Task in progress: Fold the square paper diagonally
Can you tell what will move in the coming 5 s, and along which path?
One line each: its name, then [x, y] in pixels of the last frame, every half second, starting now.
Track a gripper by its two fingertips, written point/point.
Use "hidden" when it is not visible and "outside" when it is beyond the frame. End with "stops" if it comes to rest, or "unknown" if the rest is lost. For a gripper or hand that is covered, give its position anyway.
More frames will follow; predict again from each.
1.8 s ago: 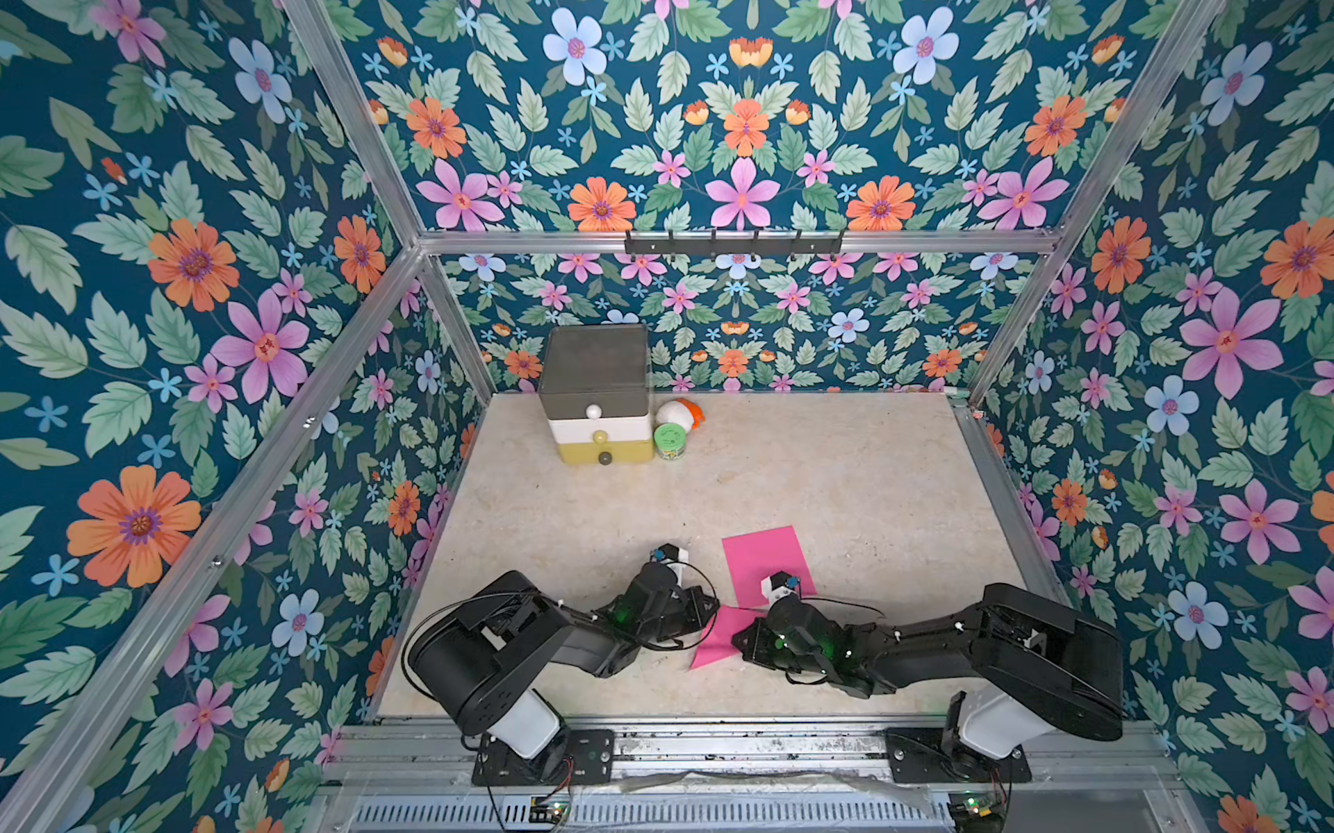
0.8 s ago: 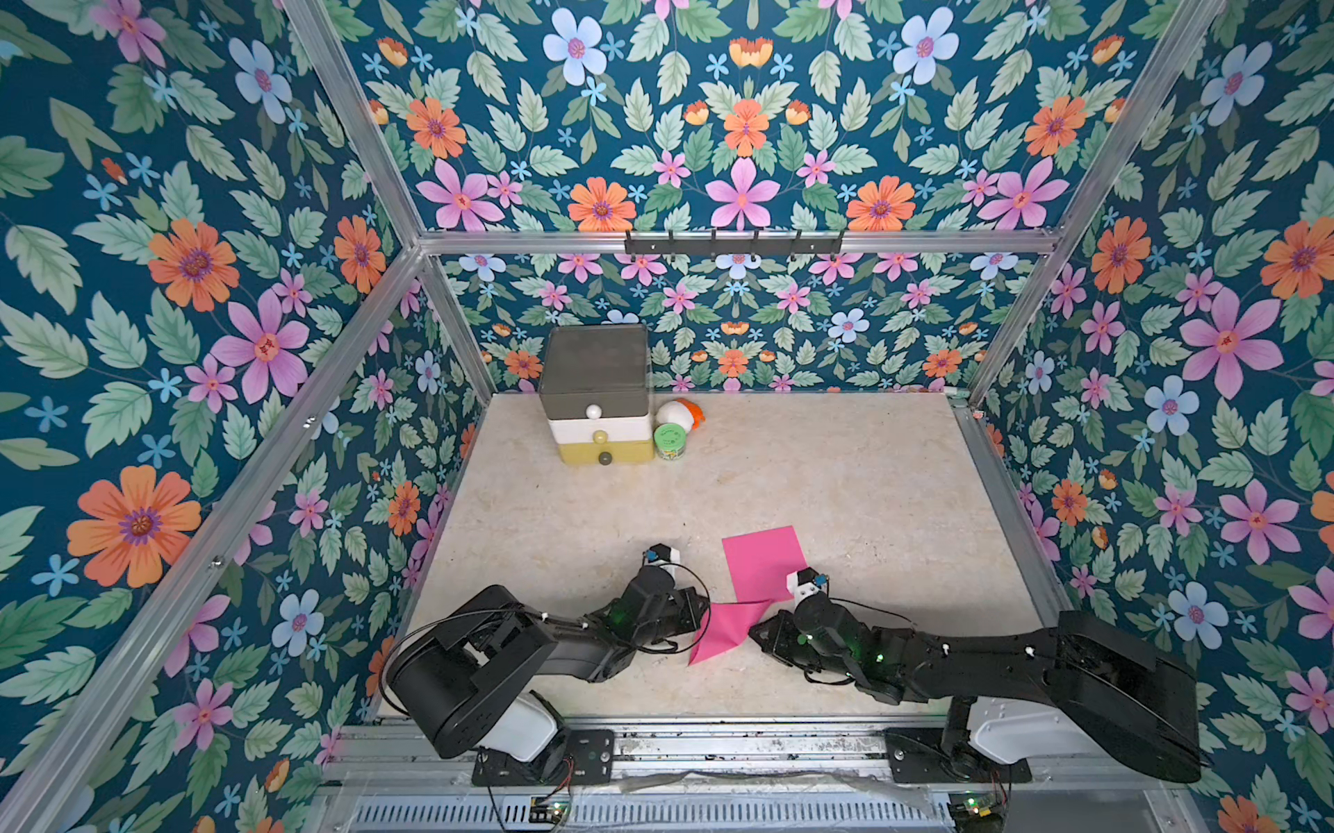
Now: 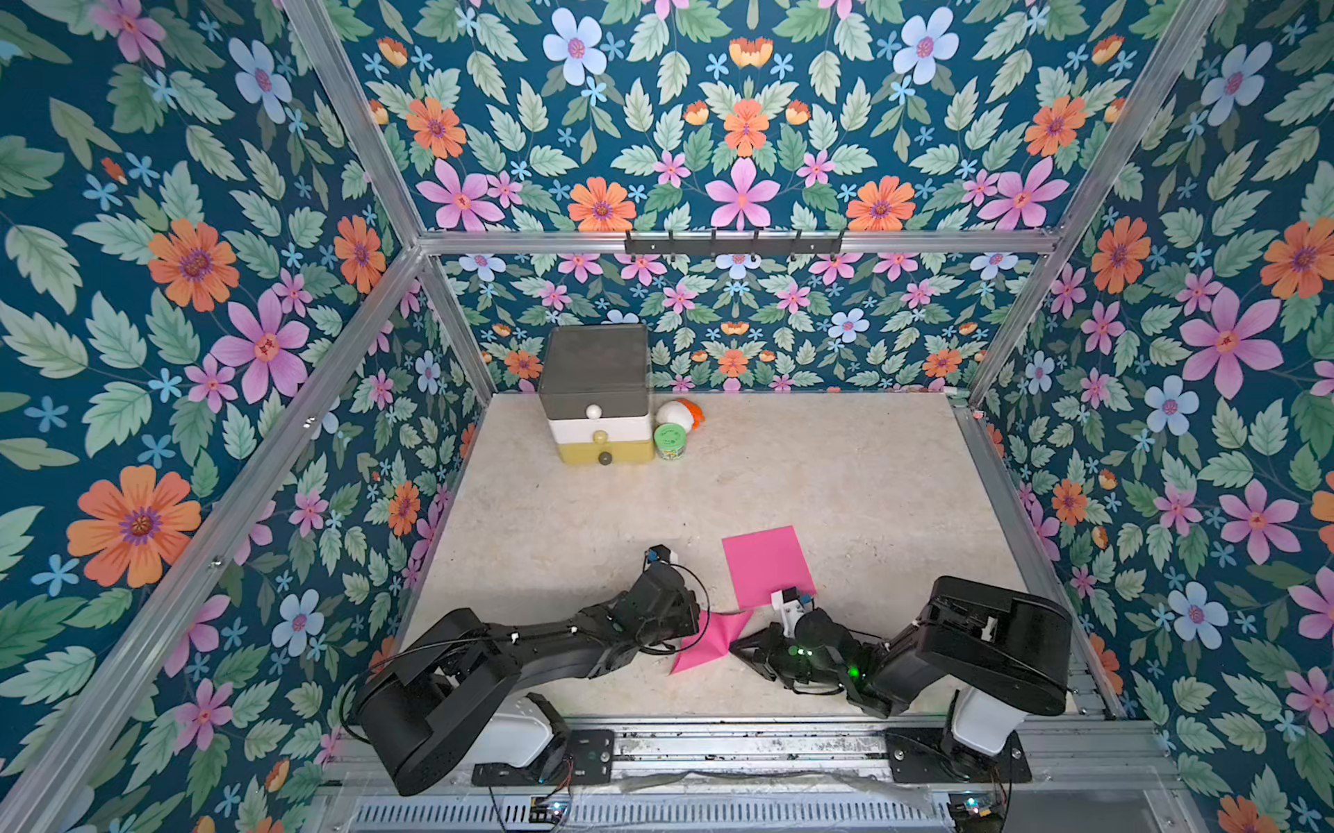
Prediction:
right gripper: [730, 643]/[732, 650] [723, 640]/[725, 646] [748, 621]/[750, 627] [734, 622]/[736, 628] [732, 617]/[734, 623] [741, 611]/[743, 618] [750, 612]/[753, 618] [731, 610]/[734, 616] [717, 622]/[719, 628] stops

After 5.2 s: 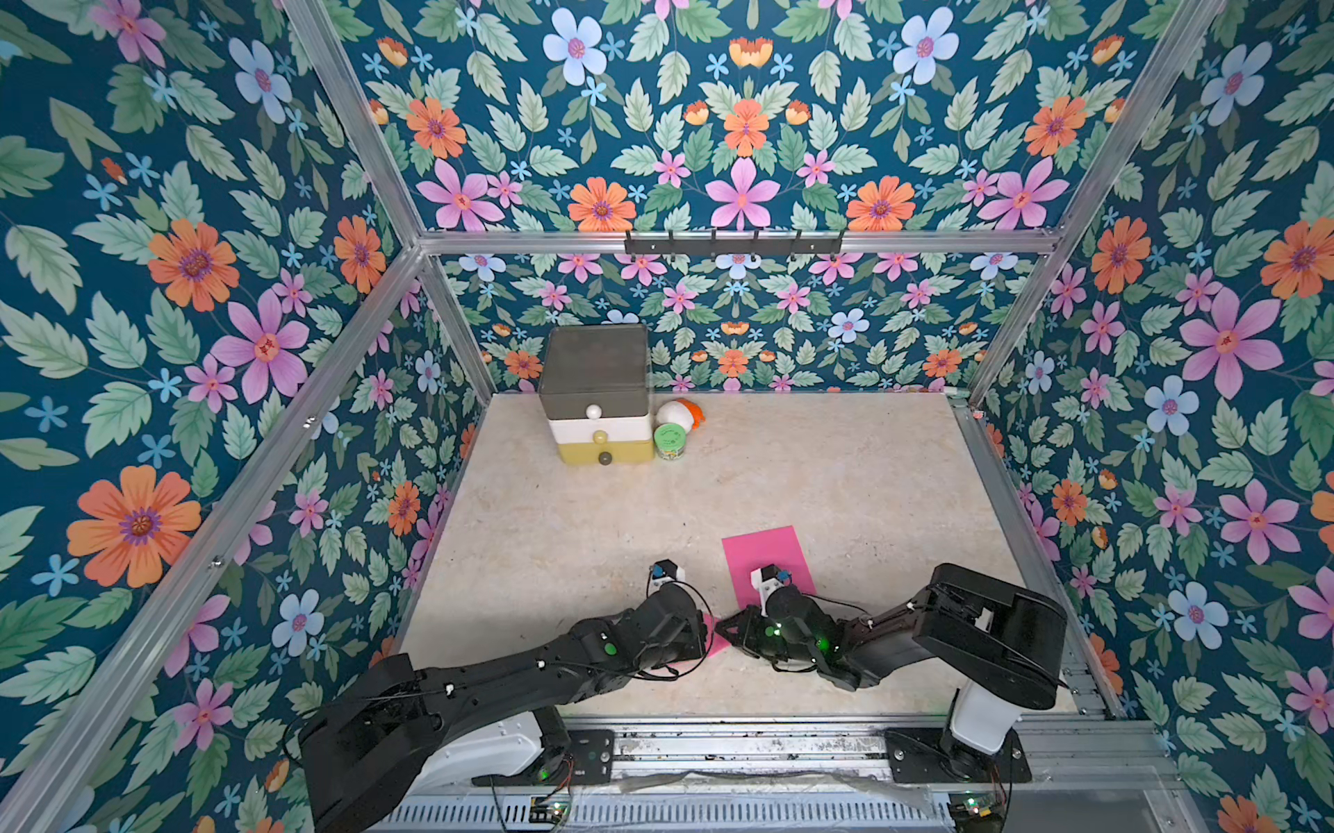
pink folded paper triangle: [696, 635] [696, 635] [696, 633] [694, 633] [694, 633] [694, 631] [693, 631] [692, 631] [716, 650] [723, 656] [673, 638]
left gripper: [704, 631]/[702, 639] [709, 635]/[707, 643] [680, 656]/[677, 664] [656, 664]/[654, 672] [697, 639]/[695, 647] [698, 651]/[696, 659] [672, 660]/[670, 669] [646, 668]/[644, 677] [706, 617]/[704, 625] [737, 632]/[735, 640] [688, 630]/[686, 638]
right gripper: [715, 627]/[717, 631] [717, 627]/[719, 631] [717, 625]/[719, 629] [717, 625]/[719, 629] [717, 623]/[719, 629] [719, 623]/[721, 629] [719, 623]/[721, 629] [719, 623]/[721, 629] [772, 549]/[784, 573] [827, 560]/[837, 581] [834, 577]/[845, 596]

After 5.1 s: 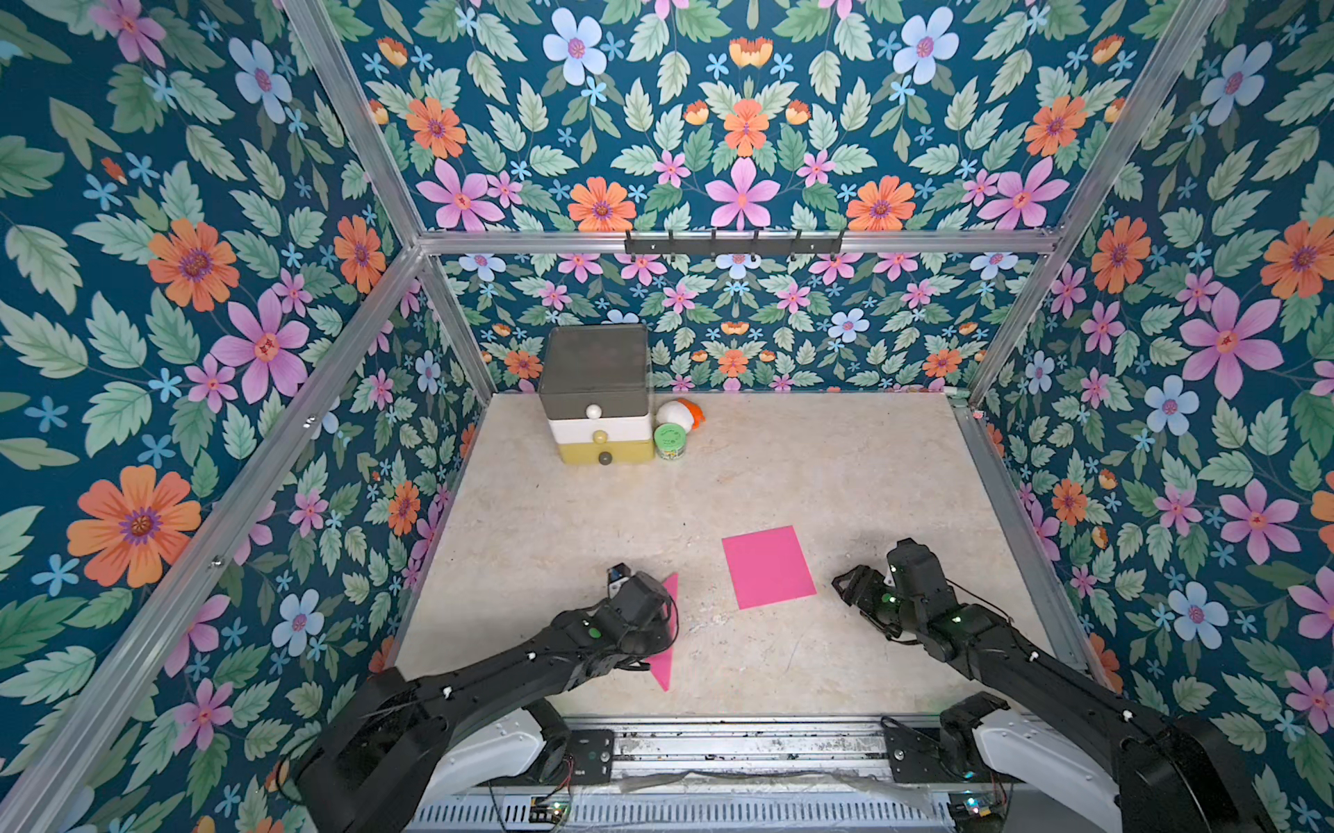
left gripper: [669, 625]/[667, 633] [700, 575]/[698, 583] [748, 569]/[746, 577] [746, 577]/[744, 585] [746, 577]/[744, 585] [746, 577]/[744, 585] [746, 579]/[744, 587] [746, 579]/[744, 587] [742, 576]/[740, 586] [737, 571]/[735, 584] [733, 567]/[731, 581]
right gripper: [832, 579]/[844, 598] [815, 579]/[827, 598] [805, 569]/[817, 589] [791, 562]/[804, 582] [783, 562]/[796, 581] [778, 560]/[793, 581] [767, 553]/[785, 574] [763, 552]/[777, 569] [768, 556]/[778, 570] [774, 562]/[780, 571] [780, 567]/[783, 572]

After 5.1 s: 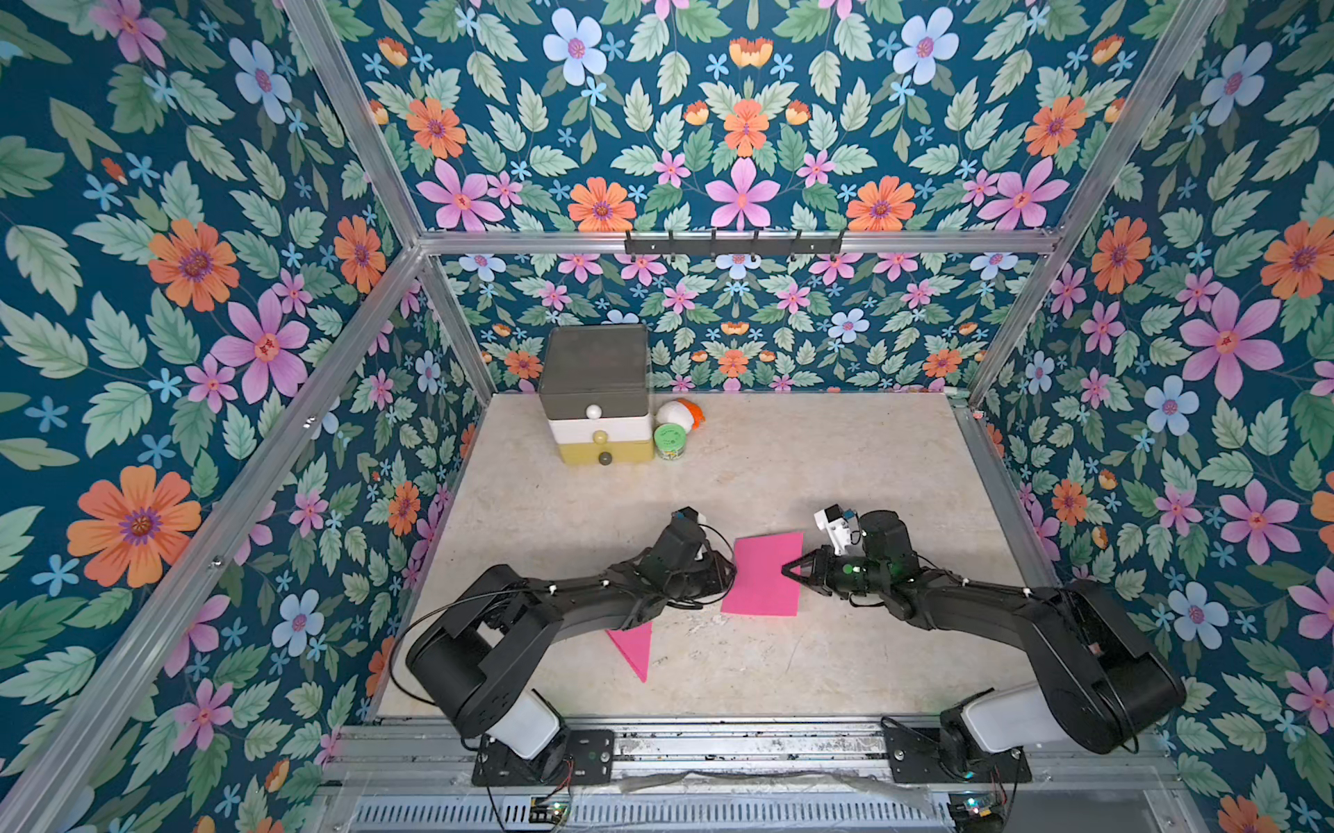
left gripper: [732, 566]/[730, 581] [730, 529]/[726, 538] [738, 522]/[735, 529] [749, 526]/[747, 531] [751, 522]/[749, 527] [749, 532]/[747, 536] [763, 560]/[761, 566] [771, 581]/[769, 588] [757, 596]/[755, 602] stops
right gripper: [782, 569]/[784, 573] [795, 549]/[795, 555] [795, 549]/[795, 554] [792, 554]/[792, 559] [791, 559]/[791, 566] [789, 578]/[789, 584] [792, 593]/[792, 599] [790, 587]/[792, 594] [777, 579]/[782, 585] [763, 579]/[767, 585] [762, 578]/[766, 584]

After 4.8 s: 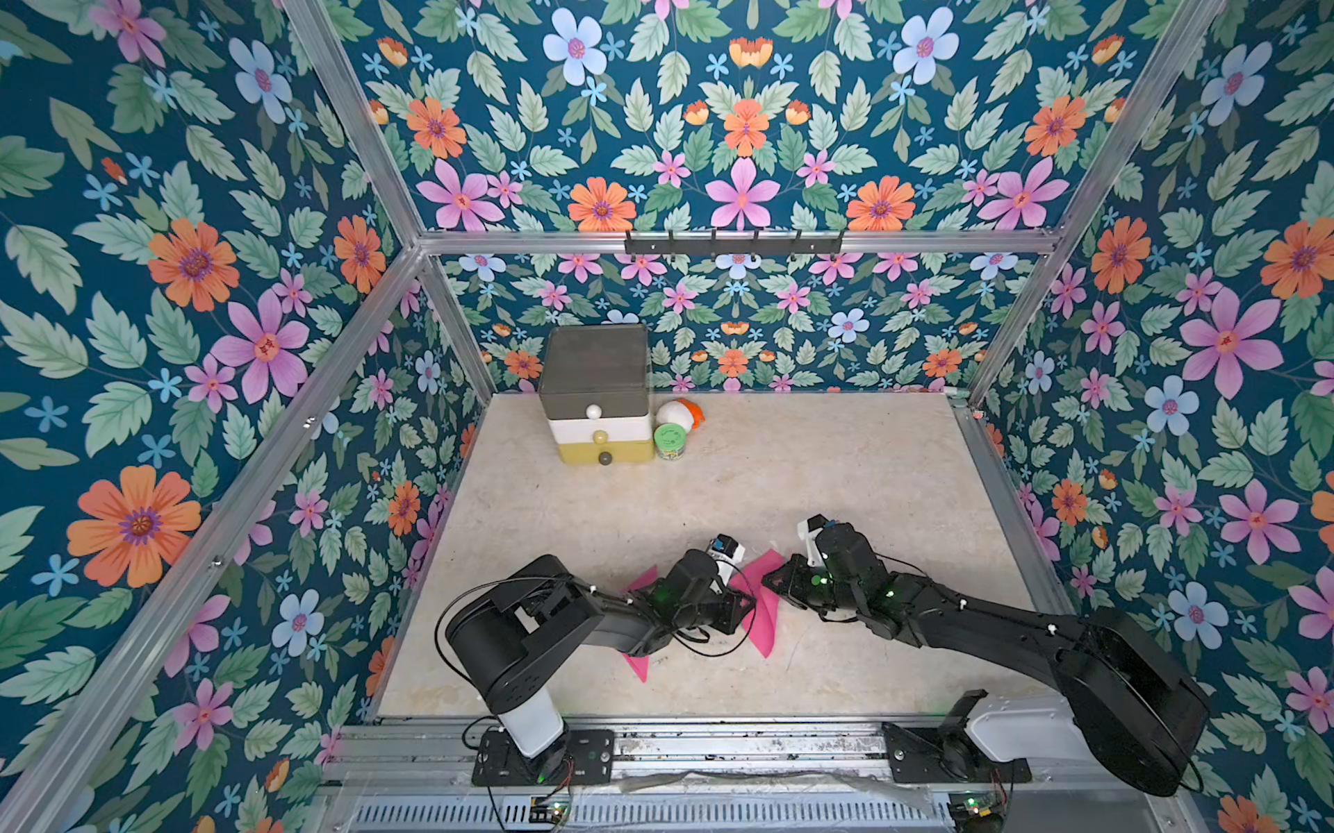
left gripper: [755, 604]/[753, 610] [761, 604]/[759, 610] [761, 606]/[759, 610] [760, 602]/[758, 607] [759, 598]/[757, 604] [759, 596]/[757, 602] [761, 596]/[759, 602] [761, 596]/[759, 602] [760, 595]/[758, 601] [761, 592]/[759, 598] [791, 586]/[789, 590]
right gripper: [763, 577]/[767, 583] [761, 579]/[765, 585] [755, 577]/[759, 583] [746, 574]/[750, 581] [737, 572]/[741, 578] [730, 568]/[735, 575] [727, 564]/[734, 573] [728, 566]/[734, 574] [732, 570]/[736, 577] [737, 563]/[746, 575] [777, 537]/[802, 570]

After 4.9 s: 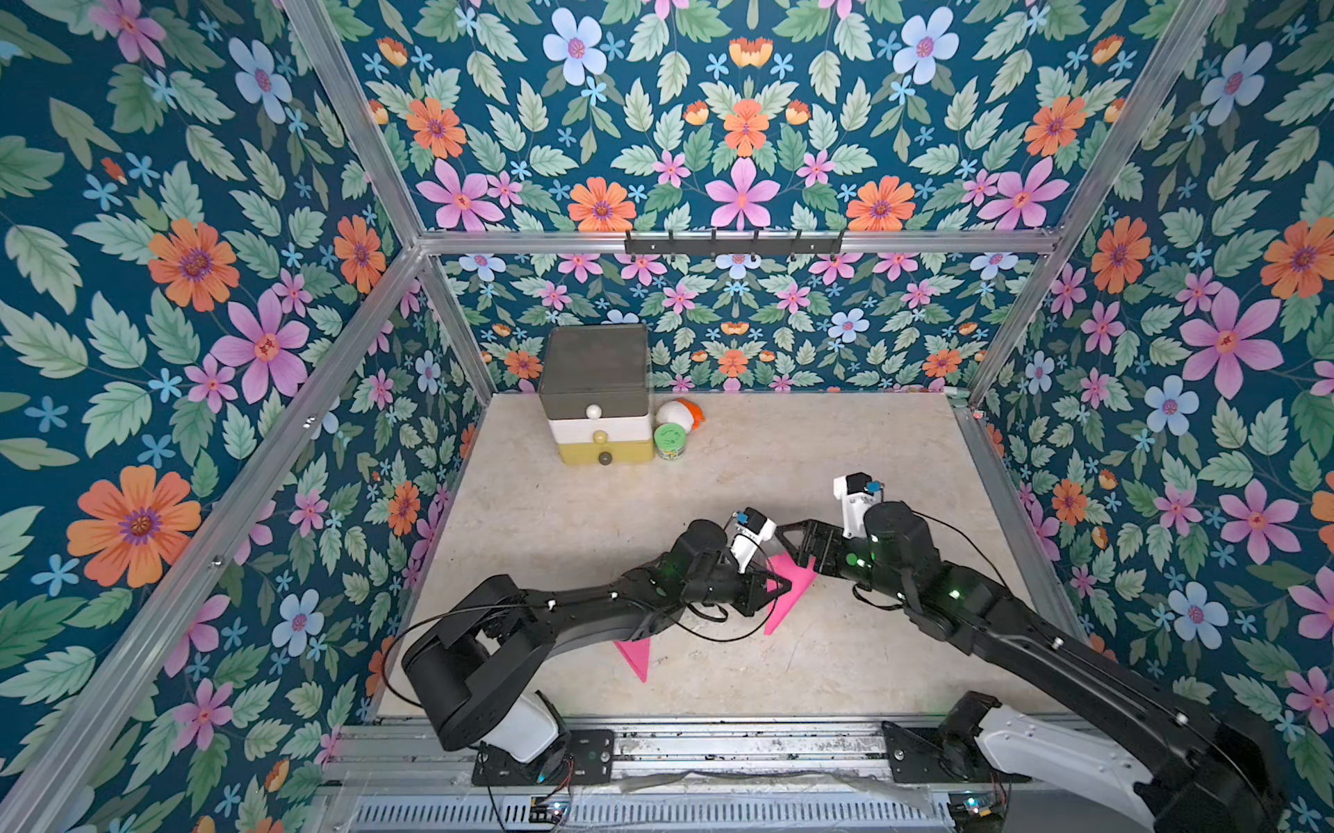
left gripper: [792, 583]/[790, 587] [782, 604]/[780, 608] [767, 614]/[765, 618] [770, 604]/[768, 609] [776, 596]/[774, 602] [784, 598]/[782, 604] stops
right gripper: [775, 531]/[798, 562] [788, 577]/[830, 619] [794, 563]/[830, 608] [821, 544]/[840, 577] [832, 538]/[841, 563] [806, 545]/[820, 568] [799, 557]/[814, 578] [793, 561]/[809, 582] [789, 567]/[804, 588] [784, 575]/[800, 596] [777, 575]/[794, 596]

